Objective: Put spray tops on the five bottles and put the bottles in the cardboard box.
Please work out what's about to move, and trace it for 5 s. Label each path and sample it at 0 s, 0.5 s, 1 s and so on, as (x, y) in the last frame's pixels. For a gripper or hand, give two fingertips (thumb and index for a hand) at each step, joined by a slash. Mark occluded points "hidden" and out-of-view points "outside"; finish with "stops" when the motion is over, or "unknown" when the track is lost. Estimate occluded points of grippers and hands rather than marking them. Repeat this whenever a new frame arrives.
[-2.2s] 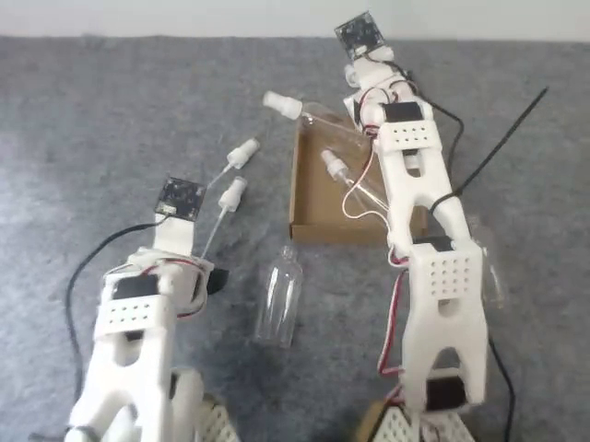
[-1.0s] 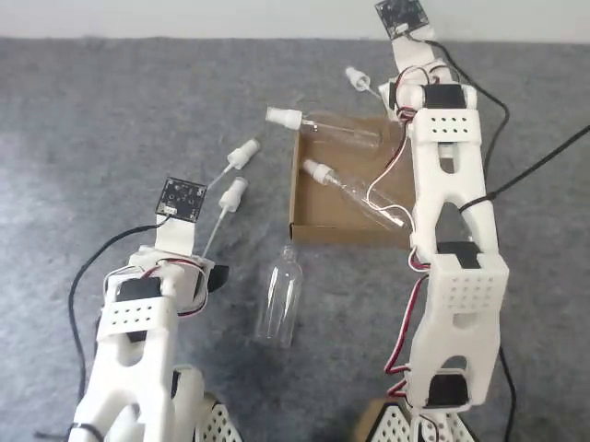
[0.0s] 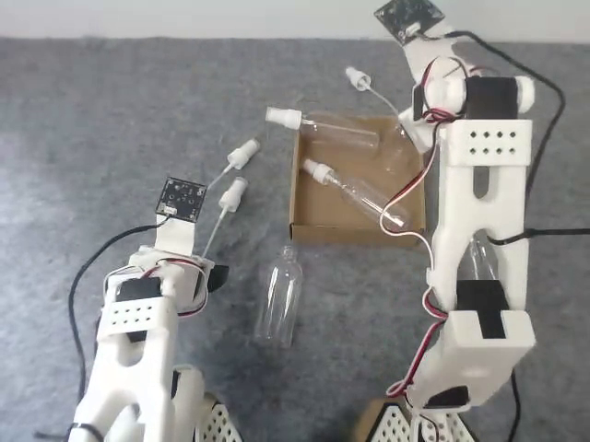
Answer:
right gripper: (423, 146)/(461, 124) (441, 158)/(479, 136) (459, 169)/(498, 148) (466, 149)/(505, 130) (465, 176)/(504, 155) (467, 193)/(506, 176) (430, 139)/(469, 119) (416, 115)/(452, 96) (466, 112)/(505, 100) (457, 220)/(496, 209) (439, 304)/(476, 294)

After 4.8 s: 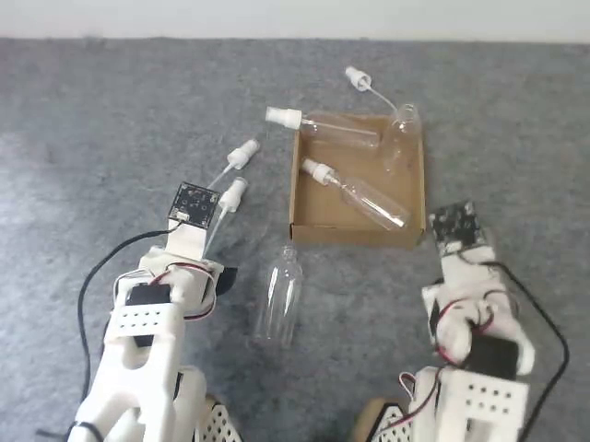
white spray top with tube: (367, 87) (367, 87) (367, 87) (370, 78) (377, 55) (397, 66) (466, 206) (459, 208) stops
clear plastic bottle: hidden hidden hidden (484, 262) (484, 262) (482, 263) (470, 264) (449, 269) stops
right gripper: (441, 300)/(478, 290) (436, 310)/(473, 300) (432, 321)/(468, 309) (430, 327)/(465, 315) (430, 327)/(465, 315) (430, 327)/(465, 315) (430, 327)/(465, 315) (430, 327)/(465, 315) (430, 327)/(465, 315) (430, 327)/(465, 315) (431, 316)/(466, 305)
human hand: outside outside outside (520, 215)/(498, 173) (488, 150)/(459, 112) (472, 120)/(442, 87) (518, 227)/(519, 208) outside outside outside outside

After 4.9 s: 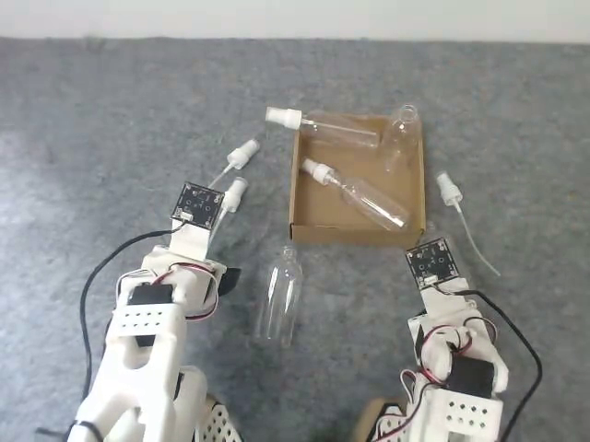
white spray top with tube: (458, 208) (458, 208) (458, 208) (458, 208) (458, 208) (458, 208) hidden (505, 198) hidden hidden (432, 23)
right gripper: (430, 327)/(465, 315) (438, 273)/(479, 265) (462, 223)/(513, 222) (471, 214)/(508, 202) (448, 200)/(479, 189) (442, 196)/(467, 188) (464, 191)/(479, 186) (494, 173)/(510, 170) (450, 3)/(470, 1) (401, 0)/(421, 0) (413, 0)/(435, 0)

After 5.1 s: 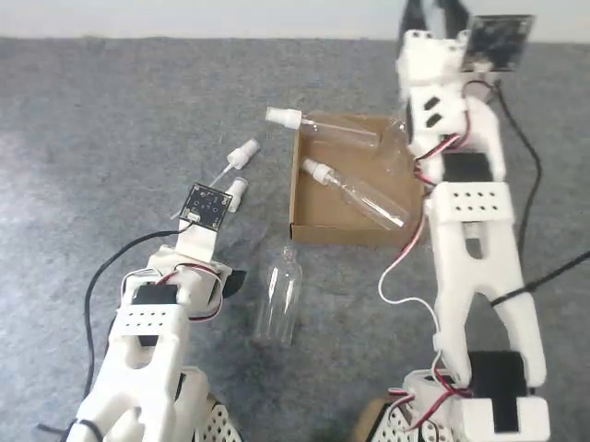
white spray top with tube: (432, 23) (435, 22) (435, 28) (430, 46) (420, 66) (418, 80) (417, 91) (418, 98) (419, 103) (414, 103) (409, 103)
right gripper: (419, 0)/(441, 0) (423, 0)/(445, 0) (424, 2)/(444, 4) (419, 24)/(438, 27) (411, 49)/(429, 51) (409, 64)/(427, 67) (409, 76)/(429, 79) (409, 79)/(438, 80) (409, 81)/(445, 81) (403, 81)/(441, 81) (396, 80)/(437, 80)

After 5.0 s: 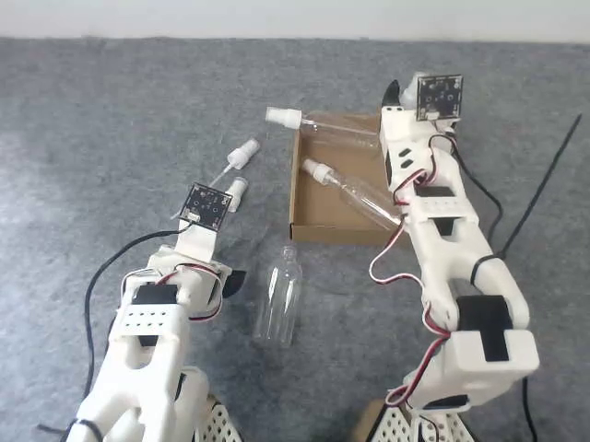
clear spray bottle with white top: (326, 127) (326, 127) (326, 127) hidden hidden hidden hidden hidden hidden (336, 83) (333, 92)
right gripper: (396, 80)/(437, 80) (370, 89)/(420, 84) (344, 103)/(397, 89) (322, 142)/(353, 104) (319, 149)/(341, 107) (319, 147)/(337, 106) (314, 140)/(332, 103) (313, 135)/(332, 101) (313, 108)/(342, 85) (313, 82)/(352, 70) (310, 90)/(348, 77)

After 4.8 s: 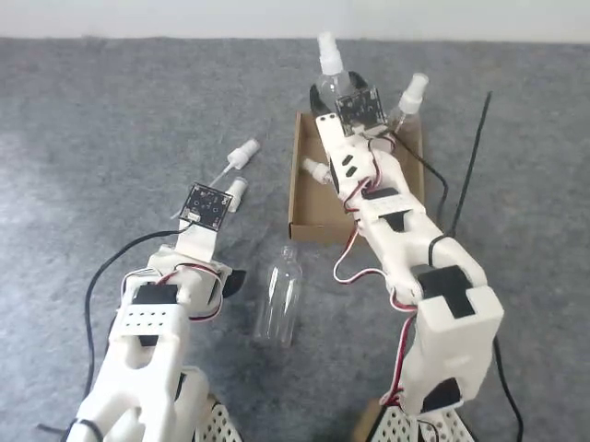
clear spray bottle with white top: (336, 87) (328, 100) (328, 107) (329, 112) (328, 118) (330, 133) (320, 114) (321, 121) (323, 120) (325, 119) (328, 118)
right gripper: (313, 85)/(351, 72) (305, 97)/(342, 85) (305, 104)/(342, 93) (306, 109)/(342, 98) (305, 113)/(341, 103) (308, 127)/(343, 114) (296, 108)/(332, 95) (298, 114)/(333, 101) (300, 114)/(335, 100) (302, 113)/(339, 99) (304, 112)/(343, 99)

